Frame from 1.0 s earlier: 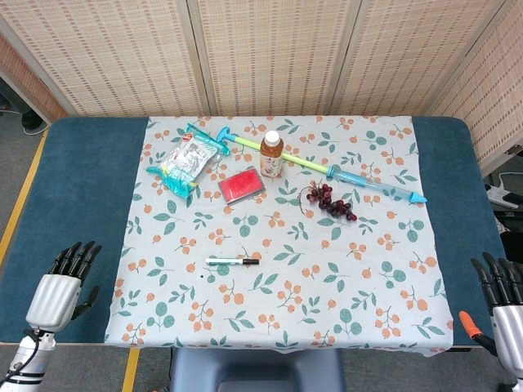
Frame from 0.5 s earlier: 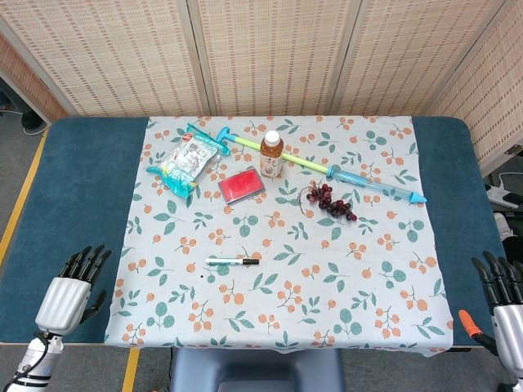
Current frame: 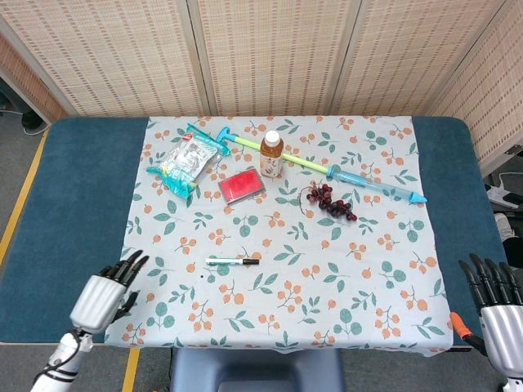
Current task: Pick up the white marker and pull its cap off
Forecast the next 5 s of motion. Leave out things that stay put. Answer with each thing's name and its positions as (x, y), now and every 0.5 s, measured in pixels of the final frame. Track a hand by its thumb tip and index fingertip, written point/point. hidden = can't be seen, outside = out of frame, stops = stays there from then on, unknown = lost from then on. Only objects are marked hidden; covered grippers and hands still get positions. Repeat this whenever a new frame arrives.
white marker with green label: (229, 261) (229, 261) (229, 262) (230, 265) (238, 269) (246, 277) (250, 279) (252, 283) (253, 283) stops
black marker cap: (251, 261) (251, 261) (251, 262) (252, 266) (261, 270) (269, 280) (272, 283) (276, 286) (277, 285) (278, 282) (281, 278)
left robot hand: (136, 292)/(148, 256) (217, 279)/(235, 256) (223, 269)/(238, 255) (220, 269)/(230, 255) (228, 273)/(239, 260) (236, 281)/(246, 269) (239, 283)/(250, 270) (242, 287)/(253, 274) (243, 287)/(253, 275) stops
right robot hand: (453, 314)/(459, 261) (454, 309)/(460, 256) (454, 308)/(462, 255) (440, 308)/(444, 258) (381, 303)/(376, 260) (310, 290)/(306, 268) (282, 292)/(279, 275) (275, 291)/(273, 279) (275, 289)/(273, 279) (277, 286)/(275, 277) (280, 282)/(281, 274)

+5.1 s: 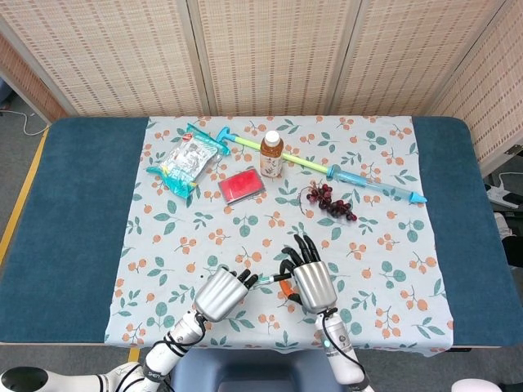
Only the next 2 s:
white marker with green label: (257, 283) (253, 278) (239, 270) (230, 269) (230, 271)
black marker cap: (282, 277) (292, 271) (298, 270) (286, 268) (277, 259)
left robot hand: (246, 288)/(257, 276) (241, 284)/(252, 272) (228, 276)/(237, 263) (219, 273)/(230, 258) (206, 276)/(223, 250)
right robot hand: (281, 281)/(282, 273) (292, 275)/(292, 267) (298, 274)/(299, 266) (295, 278)/(290, 259) (311, 284)/(301, 248)

